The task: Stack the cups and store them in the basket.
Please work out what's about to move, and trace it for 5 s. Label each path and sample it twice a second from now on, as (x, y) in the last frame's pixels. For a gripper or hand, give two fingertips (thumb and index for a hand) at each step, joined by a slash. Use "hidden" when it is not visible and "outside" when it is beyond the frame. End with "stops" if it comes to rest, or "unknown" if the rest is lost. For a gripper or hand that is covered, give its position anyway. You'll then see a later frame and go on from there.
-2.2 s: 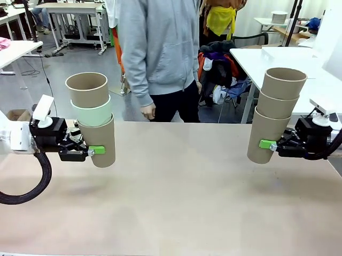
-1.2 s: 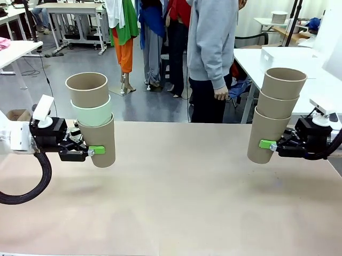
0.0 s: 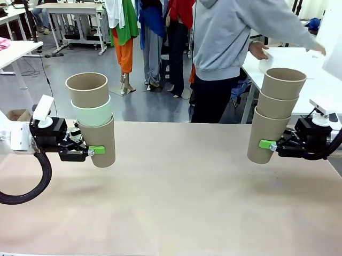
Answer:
white plastic basket: (291, 62) (283, 57) (275, 51) (268, 47) (266, 50) (257, 58) (228, 73) (197, 85) (183, 112) (186, 144) (189, 150)
hand on the left: (321, 50)/(325, 54) (306, 47)/(310, 51) (291, 44)/(295, 48) (277, 41)/(281, 46) (266, 42)/(268, 48) (245, 47)/(245, 55) (197, 59)/(196, 68) (159, 66)/(151, 74) (140, 87)/(131, 96) (135, 109)/(125, 123) (131, 115)/(125, 127)
hand on the right: (268, 49)/(267, 59) (265, 41)/(263, 48) (261, 33)/(259, 38) (260, 27)/(257, 30) (265, 29)/(268, 31) (266, 35)/(272, 37) (250, 49)/(259, 52) (235, 61)/(242, 67) (231, 87)/(237, 95) (235, 109)/(242, 120) (239, 112)/(246, 123)

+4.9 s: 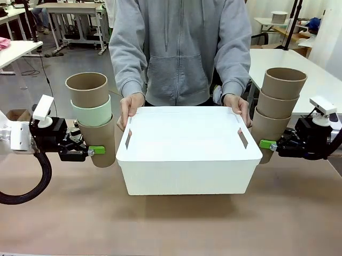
stack of brown cups: (274, 113) (274, 113) (274, 113) (274, 113) (274, 113) (275, 106) (260, 87) (206, 100) (192, 133) (183, 154) (183, 162)
hand on the left: (131, 115)/(125, 127) (130, 116)/(124, 127) (130, 114)/(124, 125) (131, 108)/(125, 120) (135, 96)/(127, 109) (133, 98)/(127, 111) (133, 100)/(126, 113) (134, 101)/(127, 114) (135, 102)/(129, 116) (136, 105)/(130, 119) (133, 109)/(127, 122)
hand on the right: (238, 113)/(245, 124) (239, 111)/(247, 123) (240, 112)/(247, 124) (239, 119)/(247, 129) (237, 127)/(244, 137) (238, 127)/(245, 137) (238, 129)/(245, 139) (238, 129)/(245, 140) (239, 130)/(246, 141) (238, 133)/(245, 144) (235, 134)/(242, 145)
robot's right gripper: (252, 129)/(259, 142) (252, 129)/(259, 142) (252, 129)/(259, 142) (252, 129)/(259, 142) (252, 129)/(259, 142) (253, 123)/(260, 136) (247, 105)/(251, 119) (203, 118)/(203, 134) (199, 147)/(198, 164) (195, 162)/(195, 179) (192, 164)/(192, 184)

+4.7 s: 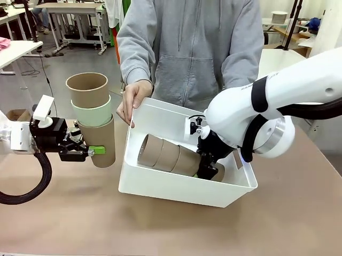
stack of brown cups: (180, 159) (184, 164) (187, 172) (190, 173) (194, 167) (197, 163) (198, 161) (199, 159) (190, 162) (183, 165) (181, 167)
stack of brown and green cups: (94, 118) (94, 118) (94, 118) (94, 118) (94, 118) (94, 118) (94, 118) (94, 118) (93, 112) (98, 101) (126, 77)
white plastic basket: (184, 154) (182, 155) (181, 153) (182, 151) (185, 146) (189, 143) (190, 142) (192, 140) (192, 141) (192, 143) (190, 144)
hand on the left: (136, 107)/(130, 121) (132, 110)/(126, 123) (131, 109)/(124, 122) (128, 108)/(122, 120) (127, 106)/(121, 118) (128, 106)/(122, 118) (128, 111)/(123, 122) (128, 115)/(123, 126) (129, 119)/(124, 130) (128, 122)/(125, 133) (126, 123)/(122, 134)
hand on the right: (237, 134)/(244, 145) (235, 134)/(242, 145) (235, 133)/(241, 143) (237, 127)/(243, 137) (242, 115)/(249, 126) (246, 107)/(254, 118) (245, 100)/(253, 111) (244, 93)/(252, 105) (243, 91)/(251, 104) (242, 90)/(250, 104) (240, 91)/(248, 106)
robot's left gripper: (105, 149)/(110, 131) (105, 149)/(110, 131) (105, 149)/(110, 131) (105, 149)/(110, 131) (105, 149)/(110, 131) (105, 149)/(110, 131) (105, 149)/(110, 131) (105, 149)/(110, 131) (105, 149)/(110, 131) (104, 133)/(108, 116) (124, 110)/(125, 93)
robot's right gripper: (193, 164)/(192, 182) (193, 161)/(192, 182) (210, 125)/(213, 145) (284, 79)/(294, 95) (290, 82)/(302, 97) (293, 84)/(304, 99) stops

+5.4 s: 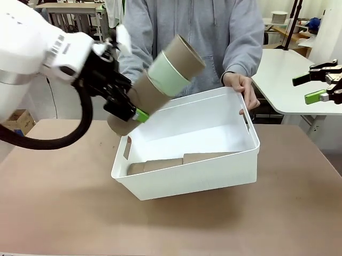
stack of brown cups: (180, 167) (178, 167) (177, 165) (176, 163) (179, 162) (181, 163) (180, 162) (177, 156) (173, 145) (174, 140) (174, 135)
stack of brown and green cups: (158, 85) (165, 108) (172, 116) (177, 129) (181, 132) (182, 137) (181, 141) (175, 137) (172, 131) (173, 127) (173, 122)
white plastic basket: (189, 145) (187, 145) (185, 142) (183, 140) (188, 140) (190, 141) (190, 141) (187, 137) (185, 130) (185, 126) (185, 122)
hand on the left: (125, 124)/(121, 135) (122, 123)/(118, 134) (122, 121)/(117, 132) (121, 121)/(117, 132) (124, 121)/(120, 132) (127, 122)/(123, 133) (127, 120)/(123, 131) (125, 107)/(120, 117) (125, 93)/(119, 104) (126, 89)/(120, 99) (127, 85)/(121, 94)
hand on the right: (239, 91)/(247, 106) (238, 90)/(245, 105) (236, 88)/(243, 102) (233, 87)/(240, 100) (236, 87)/(243, 100) (238, 88)/(245, 101) (239, 89)/(246, 102) (240, 92)/(248, 104) (240, 94)/(249, 105) (239, 89)/(249, 100) (238, 85)/(248, 96)
robot's left gripper: (146, 117)/(144, 99) (152, 131)/(151, 114) (160, 137)/(158, 121) (165, 148)/(162, 133) (173, 149)/(170, 132) (177, 143)/(174, 126) (155, 112)/(156, 94) (55, 94)/(72, 75) (16, 102)/(42, 80) stops

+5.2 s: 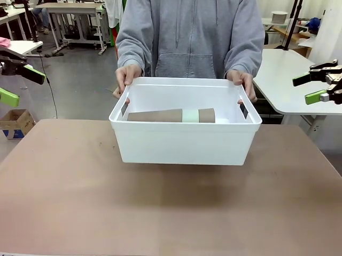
stack of brown cups: (175, 133) (174, 103) (176, 83) (189, 79) (220, 72) (252, 61) (267, 54) (279, 50) (289, 58) (296, 65) (297, 68)
stack of brown and green cups: (173, 121) (173, 94) (176, 76) (187, 72) (213, 65) (244, 56) (260, 50) (272, 46) (282, 54) (289, 62) (290, 65)
white plastic basket: (185, 121) (184, 95) (185, 78) (197, 74) (225, 66) (254, 55) (268, 49) (278, 45) (287, 54) (294, 61) (296, 64)
hand on the left: (128, 84)/(122, 92) (135, 64)/(130, 71) (141, 52)/(137, 58) (151, 52)/(152, 61) (196, 52)/(197, 61) (244, 46)/(243, 54) (266, 41)/(265, 49) (282, 39)/(281, 47) (295, 47)/(294, 54) (305, 55)/(304, 62) (307, 61)/(305, 66)
hand on the right: (238, 84)/(248, 94) (229, 65)/(238, 72) (222, 52)/(230, 58) (221, 47)/(231, 51) (226, 39)/(240, 41) (243, 32)/(256, 32) (250, 27)/(261, 27) (255, 25)/(264, 26) (264, 34)/(272, 36) (270, 41)/(278, 43) (272, 44)/(280, 45)

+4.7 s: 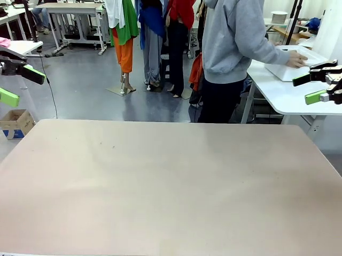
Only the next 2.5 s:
hand on the left: (307, 59)/(305, 65) (307, 62)/(306, 67) (268, 73)/(263, 78) (254, 79)/(250, 84) (239, 85)/(236, 90) (225, 92)/(222, 97)

